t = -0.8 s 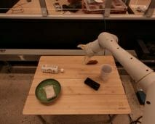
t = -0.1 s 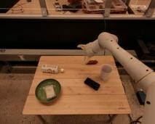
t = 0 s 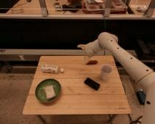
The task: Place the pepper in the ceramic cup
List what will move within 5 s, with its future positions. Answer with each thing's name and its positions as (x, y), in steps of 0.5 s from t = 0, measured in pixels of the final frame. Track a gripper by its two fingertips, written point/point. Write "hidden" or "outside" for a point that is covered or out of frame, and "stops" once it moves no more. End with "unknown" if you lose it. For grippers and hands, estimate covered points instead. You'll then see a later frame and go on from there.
robot's right gripper: (82, 62)/(78, 47) (82, 62)/(78, 47) (82, 62)/(78, 47) (82, 62)/(78, 47) (82, 62)/(78, 47) (87, 63)/(82, 50) (88, 63)/(84, 50) (90, 65)/(86, 52) (91, 67)/(88, 55) (91, 68)/(88, 57) (92, 68)/(89, 58)

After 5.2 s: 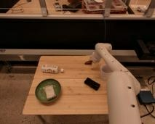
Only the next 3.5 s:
dark red pepper: (91, 62) (90, 63) (89, 61) (93, 54) (98, 58) (103, 64) (104, 67) (106, 67)
robot's right gripper: (91, 67)/(89, 59) (90, 65)/(88, 60) (89, 63)/(88, 59) (94, 57)/(92, 52) (99, 60)/(97, 54) (104, 67)/(102, 61) (106, 69)/(103, 62) (109, 73)/(104, 59)

